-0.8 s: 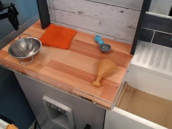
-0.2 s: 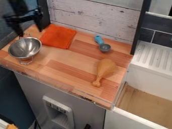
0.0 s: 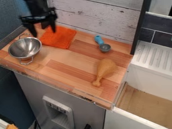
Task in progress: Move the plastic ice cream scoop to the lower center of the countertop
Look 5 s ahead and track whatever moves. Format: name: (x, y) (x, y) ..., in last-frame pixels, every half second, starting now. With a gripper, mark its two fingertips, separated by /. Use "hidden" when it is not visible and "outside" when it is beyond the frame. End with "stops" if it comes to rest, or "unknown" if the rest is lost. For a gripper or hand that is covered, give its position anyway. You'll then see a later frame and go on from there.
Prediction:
gray scoop with blue handle: (102, 44) (102, 44) (102, 44) (102, 45) (101, 45) (100, 46) (81, 43) (61, 46) (53, 53) (50, 58) (50, 61)
black robot gripper: (35, 37)/(54, 32) (64, 39)/(82, 35) (85, 42)/(103, 39) (94, 48)/(110, 45) (97, 48)/(106, 46) (96, 49)/(105, 48) (77, 45)/(86, 44) (57, 48)/(66, 48) (49, 55)/(58, 55) (46, 59)/(55, 61) (44, 61)/(57, 62)

